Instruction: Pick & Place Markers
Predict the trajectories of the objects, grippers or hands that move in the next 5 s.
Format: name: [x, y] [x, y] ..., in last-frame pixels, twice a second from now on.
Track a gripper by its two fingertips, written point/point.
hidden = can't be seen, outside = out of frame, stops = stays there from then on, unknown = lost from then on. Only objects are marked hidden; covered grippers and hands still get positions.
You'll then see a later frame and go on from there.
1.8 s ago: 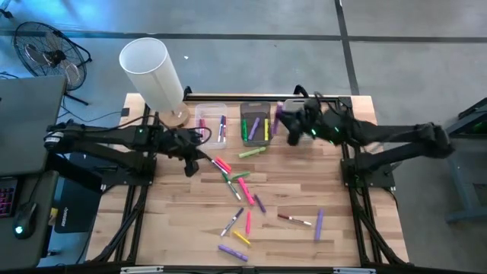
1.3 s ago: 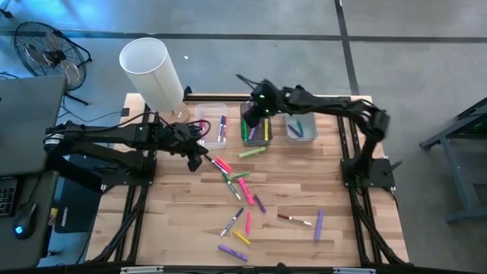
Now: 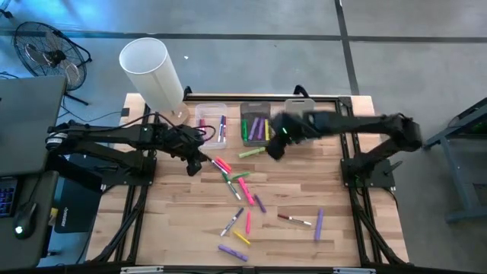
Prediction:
white marker with black cap: [216, 164] [216, 164] [216, 164] [216, 164] hidden hidden hidden [210, 129] [212, 129] [212, 126] hidden
robot's left gripper: [207, 158]/[208, 159] [210, 165]/[210, 173] [210, 161]/[209, 169] [214, 161]/[213, 169] [209, 169]/[210, 176] [210, 176]/[210, 177] [220, 159]/[220, 159] [220, 116]/[222, 117] [225, 112]/[227, 114] [241, 125]/[241, 125] [247, 154]/[247, 154]
robot's right gripper: [270, 142]/[273, 138] [284, 179]/[284, 178] [285, 182]/[285, 181] [294, 177]/[294, 177] [298, 174]/[298, 174] [300, 168]/[300, 168] [303, 162]/[303, 162] [303, 160]/[303, 160] [309, 145]/[309, 145] [309, 146]/[309, 146] [306, 154]/[306, 154]

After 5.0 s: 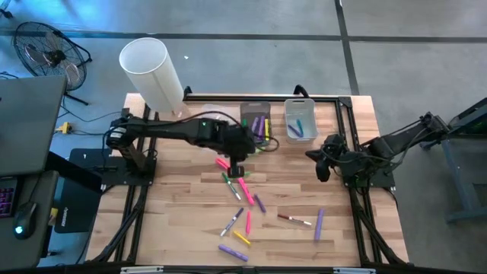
lavender highlighter: [319, 225] [319, 225] [319, 225] [319, 225] [320, 224] hidden [258, 119] [257, 125] [256, 130] stops
robot's left gripper: [247, 154]/[247, 154] [221, 161]/[221, 161] [206, 163]/[206, 163] [204, 164]/[204, 164] [204, 165]/[204, 165] [205, 164]/[205, 164] [206, 161]/[206, 161] [206, 161]/[206, 161] [210, 159]/[210, 163] [213, 156]/[213, 164] [225, 162]/[223, 170]
robot's right gripper: [306, 154]/[306, 154] [293, 175]/[293, 175] [320, 212]/[322, 212] [316, 227]/[323, 226] [318, 231]/[324, 230] [314, 200]/[316, 200] [268, 120]/[270, 119] [254, 118]/[257, 117] [259, 125]/[264, 122] [284, 146]/[288, 142] [302, 168]/[305, 165]

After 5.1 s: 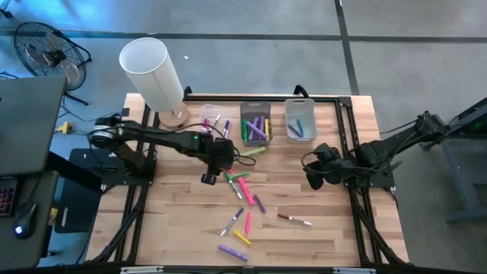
pink marker: [223, 165] hidden hidden hidden hidden hidden hidden [230, 172] stops
robot's left gripper: [225, 163]/[223, 171] [222, 166]/[219, 173] [222, 166]/[219, 173] [225, 163]/[222, 170] [222, 166]/[220, 173] [214, 170]/[214, 172] [217, 175]/[217, 176] [248, 163]/[248, 163] [250, 158]/[250, 158] [220, 176]/[220, 176] [200, 183]/[200, 183]
robot's right gripper: [303, 169]/[306, 166] [304, 170]/[306, 167] [304, 171]/[306, 168] [303, 171]/[305, 168] [303, 172]/[305, 169] [300, 172]/[302, 169] [295, 171]/[297, 169] [287, 160]/[288, 157] [281, 159]/[282, 155] [282, 161]/[283, 158] [283, 163]/[285, 159]

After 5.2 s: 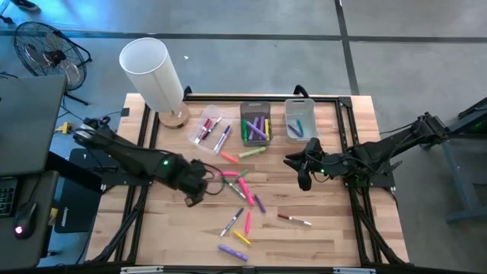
pink marker: [229, 174] [229, 174] [229, 174] [229, 174] [229, 174] [229, 174] [229, 174] hidden hidden hidden [279, 139]
white marker with green cap: [234, 187] [234, 187] [234, 187] [234, 187] [234, 187] [234, 187] [234, 187] [231, 194] [228, 200] stops
robot's left gripper: [194, 182]/[194, 182] [192, 179]/[196, 186] [226, 179]/[230, 186] [233, 180]/[234, 189] [216, 180]/[216, 189] [220, 171]/[221, 180] [229, 168]/[230, 177] [229, 172]/[229, 176] [230, 173]/[231, 174] [264, 152]/[265, 153] [279, 136]/[280, 137]
robot's right gripper: [284, 161]/[285, 158] [284, 161]/[285, 158] [285, 156]/[286, 152] [283, 167]/[284, 165] [276, 173]/[276, 172] [294, 187]/[294, 187] [300, 176]/[300, 176] [303, 170]/[303, 170] [304, 161]/[304, 161] [294, 150]/[294, 150] [291, 144]/[291, 138]

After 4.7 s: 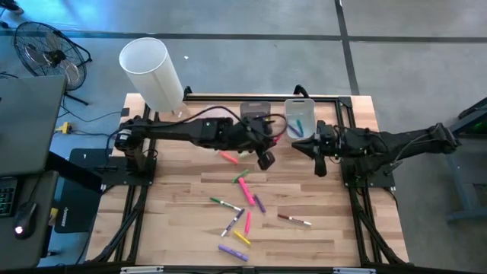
pink marker: [274, 142] [283, 138] [284, 138] [284, 138] [284, 135] [291, 126] [295, 126] [293, 132] stops
white marker with green cap: [225, 204] [228, 199] [231, 194] [233, 190] stops
robot's left gripper: [274, 140]/[275, 141] [282, 136]/[283, 138] [283, 138]/[284, 139] [284, 138]/[285, 140] [283, 136]/[285, 141] [259, 140]/[263, 148] [240, 147]/[244, 155] [213, 164]/[217, 171] [213, 165]/[215, 173] [220, 176]/[223, 184] [232, 201]/[237, 208]
robot's right gripper: [292, 146]/[292, 145] [284, 142]/[286, 133] [282, 138]/[283, 130] [281, 135]/[281, 133] [281, 133]/[281, 132] [287, 119]/[288, 118] [295, 118]/[297, 117] [297, 118]/[301, 117] [292, 133]/[292, 133] [290, 167]/[290, 167] [297, 184]/[297, 184]

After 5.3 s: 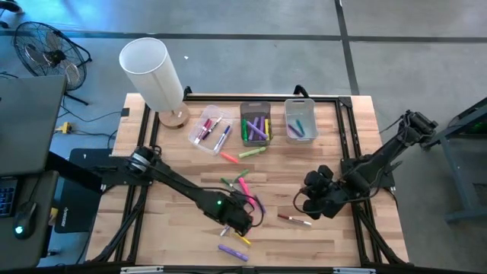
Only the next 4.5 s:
white marker with blue cap: [232, 221] [229, 204] [227, 186] [224, 168] [208, 129] [215, 135] [220, 135] [221, 129] hidden hidden
robot's left gripper: [233, 212]/[240, 218] [229, 214]/[235, 219] [228, 211]/[229, 212] [225, 166]/[226, 167] [215, 120]/[216, 120] [218, 122]/[222, 126] [229, 117]/[233, 119] [219, 105]/[224, 107] [220, 104]/[224, 107] [232, 116]/[236, 120]
robot's right gripper: [301, 192]/[301, 192] [304, 200]/[304, 200] [304, 200]/[304, 200] [301, 191]/[301, 191] [298, 170]/[298, 170] [297, 160]/[297, 159] [295, 156]/[295, 156] stops

